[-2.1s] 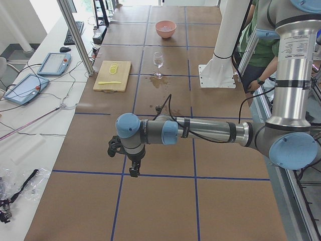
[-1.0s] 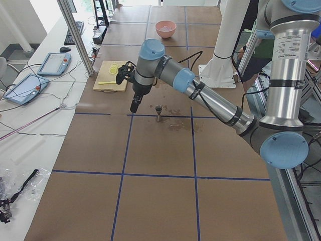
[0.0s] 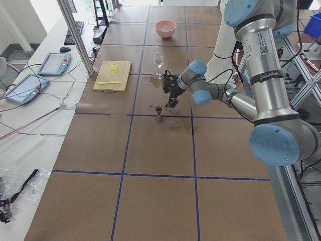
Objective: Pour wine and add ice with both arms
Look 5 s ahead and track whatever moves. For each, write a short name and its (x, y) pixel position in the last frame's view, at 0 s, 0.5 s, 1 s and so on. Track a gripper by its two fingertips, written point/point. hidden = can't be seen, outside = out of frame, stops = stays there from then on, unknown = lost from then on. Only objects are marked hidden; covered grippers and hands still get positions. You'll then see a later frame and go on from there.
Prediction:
steel jigger: (159, 113) (159, 113) (159, 113) (159, 113) (159, 113) (159, 113) (159, 113) (158, 113) (158, 111) (156, 104) (152, 93)
robot's left gripper: (166, 107)/(165, 94) (174, 110)/(172, 98) (171, 116)/(170, 105) (165, 117)/(164, 107) (162, 116)/(161, 106) (158, 118)/(157, 108) (157, 118)/(156, 109) (156, 119)/(156, 110) (155, 117)/(155, 113) (154, 108)/(154, 106) (149, 96)/(149, 93)

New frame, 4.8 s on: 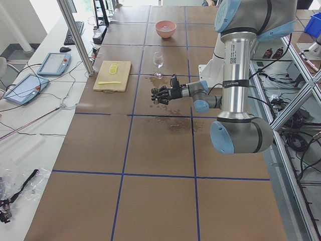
steel jigger: (155, 96) (147, 88) (147, 78) (148, 69) (149, 60) (152, 57) (155, 56) stops
robot's left gripper: (152, 100)/(151, 98) (143, 91)/(143, 89) (139, 81)/(139, 79) (140, 70)/(140, 68) (144, 62)/(145, 60) (152, 59)/(153, 58) (154, 59)/(155, 58) (153, 58)/(154, 58) (153, 57)/(154, 58) stops
robot's right gripper: (160, 2)/outside (160, 3)/outside (161, 8)/(162, 5) (161, 17)/(162, 13) (161, 20)/(162, 16) stops

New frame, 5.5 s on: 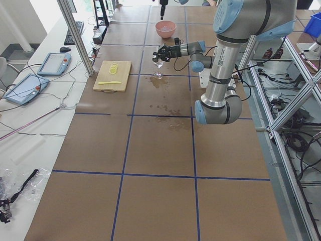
steel jigger: (156, 54) (157, 53) (157, 53) (156, 54) (155, 60) (153, 67) (153, 73) (152, 80) (152, 82) (153, 84) (153, 86)
robot's left gripper: (153, 55)/(154, 57) (154, 54)/(154, 57) (153, 53)/(154, 55) (153, 54)/(153, 56) (151, 59)/(152, 61) (150, 66)/(150, 68) (149, 73)/(149, 74) (148, 80)/(149, 81) (148, 81)/(149, 82) (148, 85)/(149, 86) (148, 86)/(149, 87)
robot's right gripper: (162, 21)/(163, 17) (162, 21)/(163, 17) (162, 21)/(163, 17) (162, 21)/(163, 17) (163, 23)/(164, 18) (164, 25)/(164, 20) (164, 27)/(165, 22) (163, 30)/(164, 26) (165, 30)/(166, 26) stops

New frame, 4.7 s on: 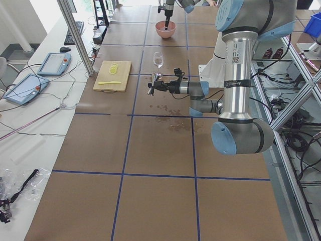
steel jigger: (153, 85) (153, 86) (153, 88) (153, 90) (154, 91) (154, 95) (154, 99) (154, 102) (154, 106) (155, 110) (155, 111)
robot's left gripper: (148, 85)/(149, 86) (148, 87)/(149, 88) (148, 88)/(149, 89) (148, 90)/(149, 89) (149, 92)/(150, 91) (150, 95)/(151, 93) (149, 101)/(150, 98) (150, 105)/(151, 102) (150, 111)/(151, 108) stops
robot's right gripper: (166, 31)/(168, 27) (166, 31)/(167, 28) (166, 31)/(167, 29) (166, 30)/(167, 29) (166, 29)/(166, 28) (165, 26)/(165, 25) (163, 20)/(163, 20) (163, 19)/(163, 19) (163, 19)/(163, 18) (163, 19)/(163, 18) (160, 18)/(160, 18)

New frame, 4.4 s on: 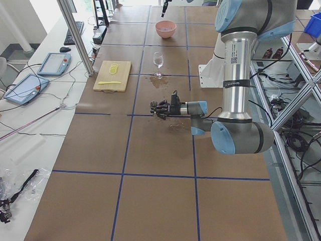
robot's left gripper: (151, 112)/(151, 109) (151, 113)/(152, 111) (152, 114)/(153, 111) (153, 115)/(154, 112) (154, 115)/(154, 112) (154, 116)/(155, 112) (155, 118)/(157, 110) (157, 121)/(160, 110) (161, 121)/(164, 111) (169, 125)/(173, 115) (180, 125)/(184, 114)
robot's right gripper: (163, 19)/(163, 18) (161, 18)/(161, 18) (157, 19)/(158, 19) (156, 22)/(156, 22) (156, 23)/(156, 23) (156, 23)/(156, 23) (156, 23)/(156, 24) (156, 24)/(156, 24) (155, 24)/(155, 24) (154, 27)/(154, 27) (153, 32)/(153, 32)

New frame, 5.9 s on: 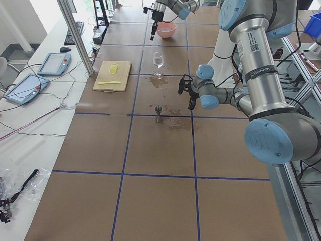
robot's left gripper: (189, 109)/(191, 97) (188, 103)/(189, 91) (187, 101)/(189, 88) (188, 100)/(189, 86) (187, 98)/(188, 85) (172, 92)/(175, 80) (146, 83)/(151, 73) (123, 93)/(131, 82) (106, 120)/(116, 108) (111, 151)/(120, 135) (129, 170)/(137, 152)
robot's right gripper: (152, 41)/(152, 41) (158, 48)/(158, 47) (160, 50)/(160, 50) (159, 51)/(159, 51) (159, 52)/(159, 51) (160, 51)/(160, 49) (157, 47)/(158, 45) (150, 37)/(150, 33) (147, 24)/(146, 18) (151, 12)/(149, 7) (158, 7)/(156, 2)

